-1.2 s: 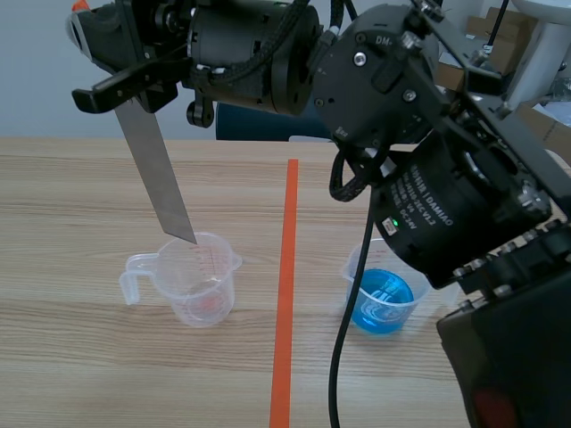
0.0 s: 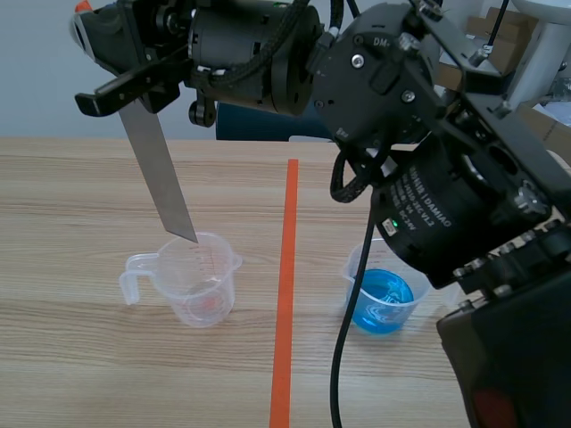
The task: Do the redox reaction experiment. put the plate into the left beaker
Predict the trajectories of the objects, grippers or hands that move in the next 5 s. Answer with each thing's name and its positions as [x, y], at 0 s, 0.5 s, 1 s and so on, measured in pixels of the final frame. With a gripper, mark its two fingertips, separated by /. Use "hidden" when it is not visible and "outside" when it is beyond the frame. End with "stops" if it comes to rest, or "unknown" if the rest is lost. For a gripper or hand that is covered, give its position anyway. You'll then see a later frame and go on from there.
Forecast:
metal plate with red clip: [141, 137] [147, 147] [153, 158] [165, 182] [169, 200] [168, 217] [173, 230] [175, 246] [180, 259] [185, 272] [187, 284]
robot's right gripper: [88, 29]/[90, 28] [102, 56]/[104, 56] [103, 57]/[105, 56] [119, 83]/[120, 83] [121, 119]/[123, 118] [131, 149]/[132, 148] [138, 158]/[139, 157] [121, 187]/[123, 186] [93, 203]/[150, 159] [93, 204]/[162, 152] [66, 163]/[144, 107]

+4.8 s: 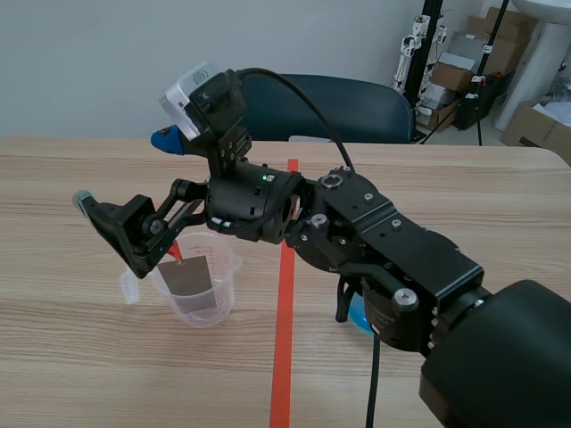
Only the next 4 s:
robot's right gripper: [89, 194]/[159, 141] [61, 151]/[141, 92] [61, 151]/[141, 92] [61, 151]/[141, 92] [64, 156]/[142, 97] stops

